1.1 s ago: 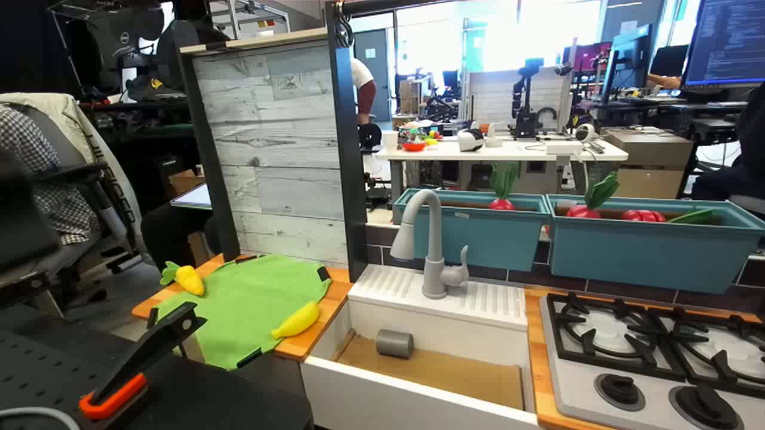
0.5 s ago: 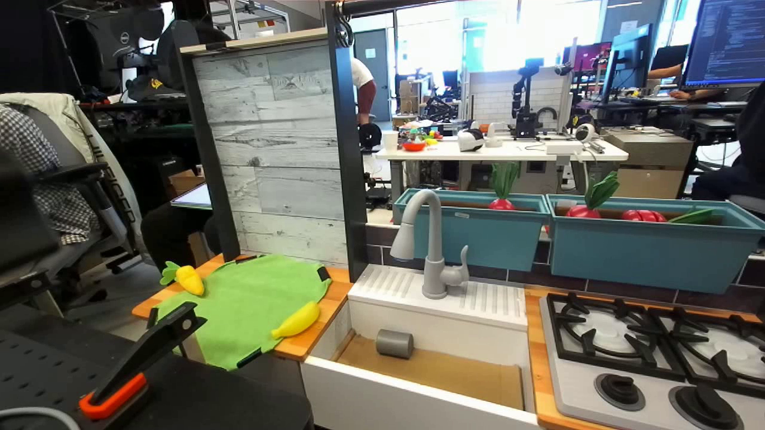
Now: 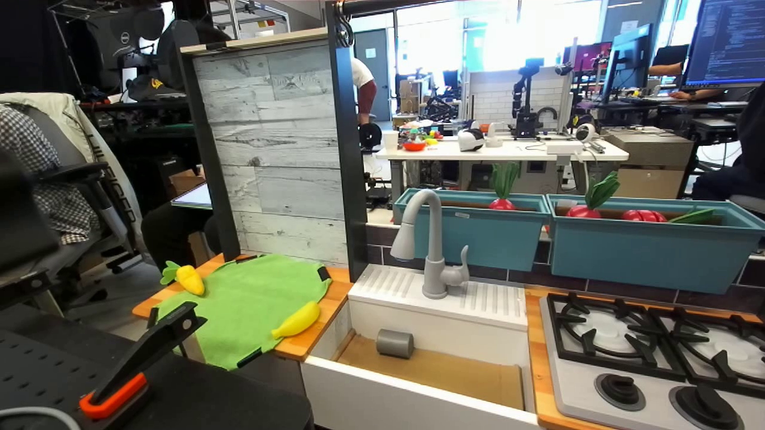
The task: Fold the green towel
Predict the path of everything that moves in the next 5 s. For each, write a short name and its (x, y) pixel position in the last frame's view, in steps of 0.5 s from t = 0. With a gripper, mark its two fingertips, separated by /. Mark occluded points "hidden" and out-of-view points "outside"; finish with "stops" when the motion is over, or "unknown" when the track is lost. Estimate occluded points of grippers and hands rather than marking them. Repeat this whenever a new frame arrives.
gripper: outside outside outside/(89, 18) (150, 19)/(119, 43) (151, 21)/(120, 45) (210, 97)/(159, 108) (262, 160)/(207, 162) (296, 209)/(243, 208) (315, 242)/(266, 245) (327, 260)/(280, 266) (331, 267)/(288, 275)

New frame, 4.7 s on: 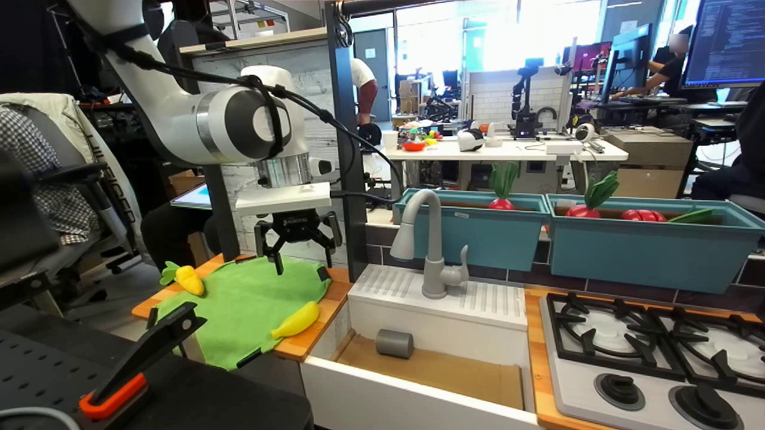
green towel: (243, 307) (243, 307) (243, 307) (243, 307) (246, 304) (249, 302) (252, 299) (247, 295) (237, 292) (234, 295) (234, 297)
yellow toy banana: (299, 320) (299, 320) (299, 320) (299, 320) (308, 316) (316, 312) (324, 307) (331, 301) (374, 344) (375, 353) (375, 354)
yellow toy carrot with green leaves: (184, 278) (184, 278) (184, 278) (184, 278) (190, 278) (195, 277) stops
gripper: (328, 267)/(283, 273) (335, 266)/(293, 275) (335, 278)/(294, 287) (333, 283)/(299, 289) (322, 288)/(312, 290) (318, 287)/(313, 288) (303, 266)/(298, 267) (272, 245)/(268, 245) (235, 251)/(230, 252) (220, 271)/(215, 272) (228, 291)/(219, 293)

